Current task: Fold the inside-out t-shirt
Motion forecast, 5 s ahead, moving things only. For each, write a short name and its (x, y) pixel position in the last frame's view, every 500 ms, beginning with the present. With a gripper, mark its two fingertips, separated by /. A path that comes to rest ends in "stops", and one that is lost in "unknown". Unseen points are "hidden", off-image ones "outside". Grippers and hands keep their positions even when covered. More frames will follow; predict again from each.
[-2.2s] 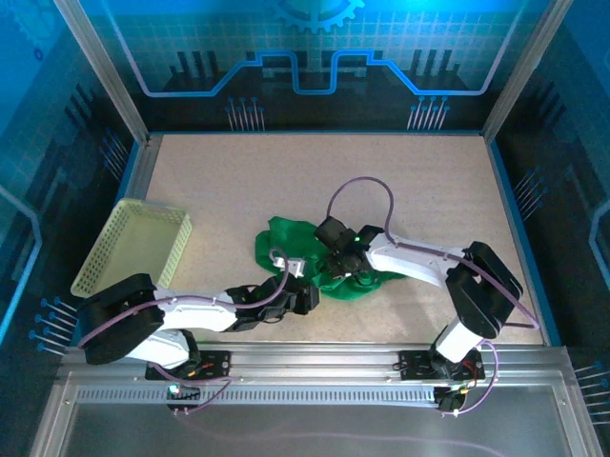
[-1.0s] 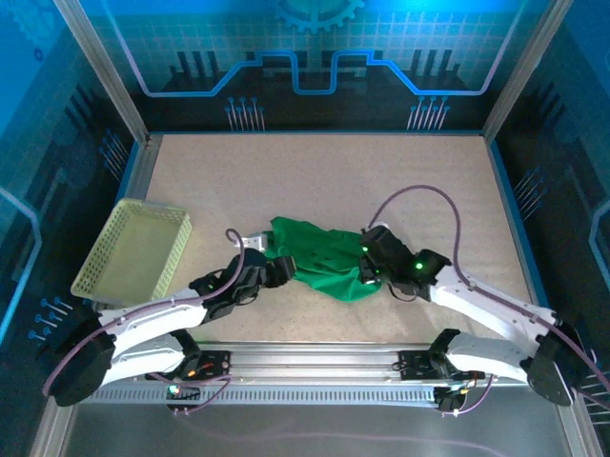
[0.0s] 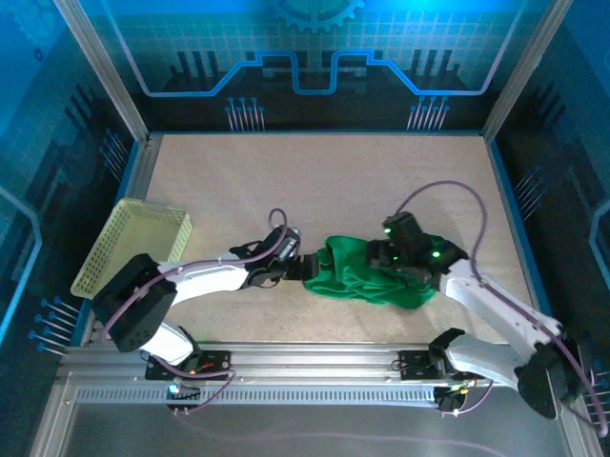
green t-shirt: (377, 270) (379, 270) (305, 249) (309, 265) (309, 265) (309, 266) (309, 267) (310, 267) (310, 267) stops
robot's left gripper: (287, 265)/(313, 266) (310, 265)/(311, 265) (254, 210)/(254, 210) (319, 244)/(330, 247) (281, 256)/(308, 261) (266, 269)/(288, 269) (268, 268)/(288, 266) (268, 274)/(289, 273) (276, 265)/(298, 266) (293, 263)/(293, 263) (299, 277)/(299, 277)
robot's right gripper: (373, 252)/(402, 252) (349, 275)/(361, 272) (314, 238)/(315, 238) (368, 257)/(370, 258) (355, 258)/(375, 257) (311, 276)/(329, 270) (309, 273)/(319, 269) (310, 260)/(311, 260) (306, 260)/(307, 259) (329, 246)/(330, 246) (337, 251)/(355, 248)

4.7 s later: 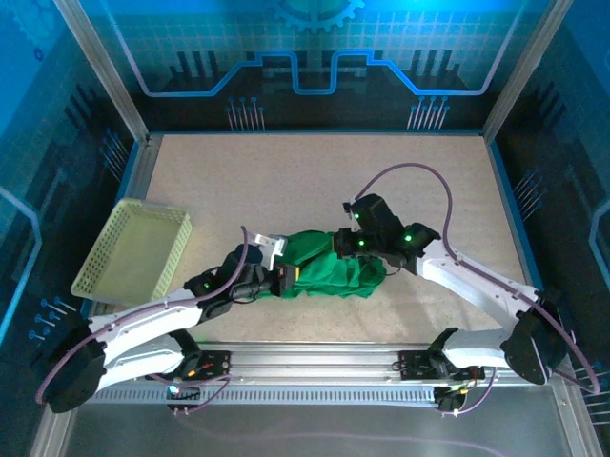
robot's left gripper: (297, 270)/(297, 270) (302, 278)/(302, 278) (308, 278)/(308, 278) (302, 276)/(304, 276) (282, 264)/(298, 268) (307, 276)/(314, 279) (303, 262)/(315, 267) (309, 274)/(317, 276) (307, 286)/(313, 289) (294, 268)/(308, 274) (295, 269)/(316, 278)
robot's right gripper: (337, 242)/(338, 242) (326, 264)/(345, 259) (328, 266)/(345, 263) (332, 254)/(332, 254) (330, 261)/(331, 261) (323, 264)/(324, 263) (323, 263)/(323, 263) (327, 263)/(336, 261) (324, 267)/(335, 263) (327, 268)/(338, 263) (325, 283)/(342, 279)

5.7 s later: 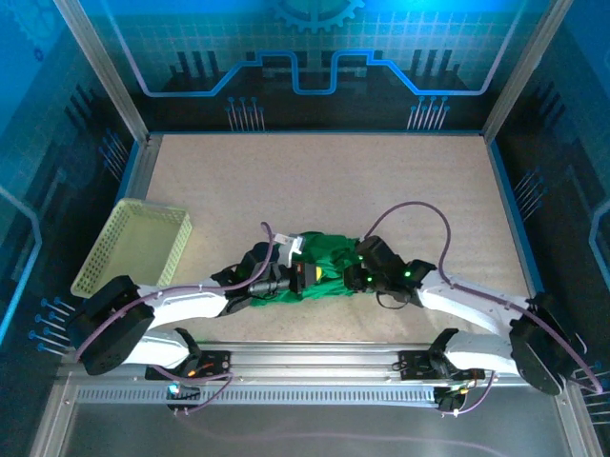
robot's left gripper: (319, 270)/(319, 270) (325, 269)/(325, 269) (325, 270)/(325, 270) (304, 263)/(314, 264) (296, 259)/(313, 269) (311, 260)/(324, 269) (320, 263)/(321, 263) (314, 260)/(314, 260) (312, 269)/(312, 269) (307, 281)/(308, 281) (307, 281)/(308, 281)
robot's right gripper: (348, 276)/(356, 276) (333, 271)/(344, 267) (336, 268)/(338, 267) (339, 262)/(339, 262) (334, 259)/(335, 259) (330, 262)/(331, 262) (332, 261)/(332, 260) (329, 260)/(340, 256) (328, 253)/(345, 248) (306, 267)/(320, 261) (321, 262)/(321, 262)

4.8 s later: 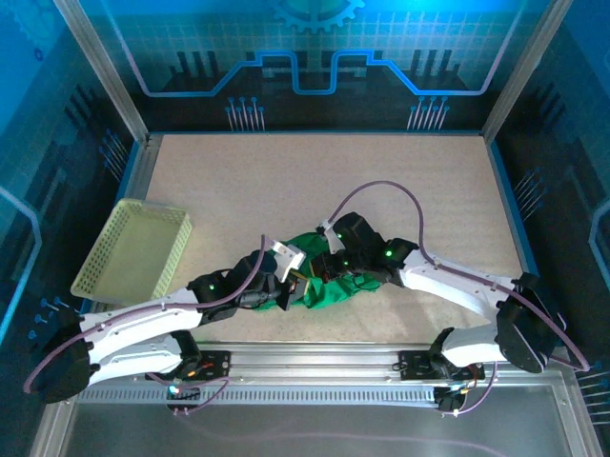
robot's left gripper: (307, 282)/(307, 282) (306, 281)/(307, 281) (303, 253)/(303, 253) (317, 249)/(318, 250) (316, 249)/(337, 258) (311, 272)/(329, 277) (320, 277)/(330, 279) (323, 280)/(324, 281) (317, 283)/(317, 283) stops
robot's right gripper: (313, 267)/(314, 267) (346, 254)/(347, 254) (342, 247)/(361, 245) (322, 268)/(340, 259) (363, 279)/(374, 279) (362, 267)/(378, 265) (355, 274)/(372, 271) (368, 266)/(373, 265) (361, 261)/(374, 258) (351, 278)/(367, 268) (370, 259)/(371, 259)

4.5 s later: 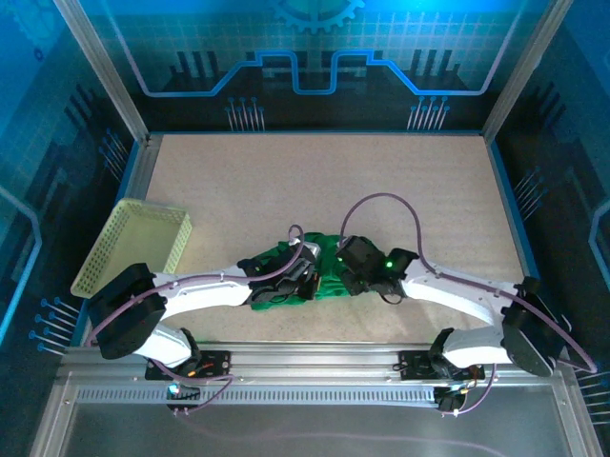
green t-shirt: (312, 269) (312, 269) (315, 269) (315, 269) (315, 269) (315, 269) (315, 269) (317, 269) (324, 270) stops
robot's left gripper: (315, 282)/(315, 282) (313, 280)/(313, 281) (311, 280)/(312, 280) (315, 280)/(315, 280) (315, 280)/(316, 280) (315, 280)/(316, 280) (315, 280)/(315, 280) (315, 279)/(315, 279) (271, 261)/(288, 261) (254, 295)/(273, 290) (263, 291)/(277, 287)
robot's right gripper: (351, 278)/(368, 268) (371, 259)/(372, 258) (380, 266)/(395, 266) (350, 278)/(359, 275) (343, 277)/(355, 274) (339, 270)/(352, 266) (339, 271)/(348, 268) (351, 258)/(352, 257) (390, 241)/(391, 241) (386, 244)/(387, 244) (384, 247)/(385, 247)

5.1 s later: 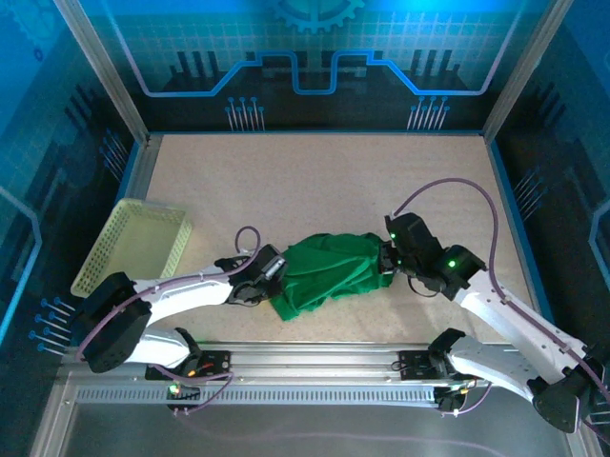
green t-shirt: (328, 270) (328, 270) (335, 263) (355, 237) (376, 210) (358, 234) (364, 217) (366, 205) (350, 207) (335, 128) (328, 159)
robot's left gripper: (264, 290)/(275, 286) (265, 286)/(267, 285) (260, 245)/(260, 245) (258, 175)/(258, 175) (245, 158)/(245, 158) (253, 194)/(253, 194) (235, 165)/(235, 165) (215, 155)/(215, 155) (235, 128)/(235, 128) (206, 59)/(206, 59) (226, 158)/(226, 158)
robot's right gripper: (385, 249)/(386, 249) (391, 249)/(392, 249) (412, 224)/(413, 224) (460, 153)/(460, 153) (488, 139)/(489, 139) (438, 191)/(439, 191) (475, 148)/(476, 149) (523, 153)/(524, 153) (454, 112)/(455, 112) (476, 42)/(477, 42) (410, 168)/(410, 168)

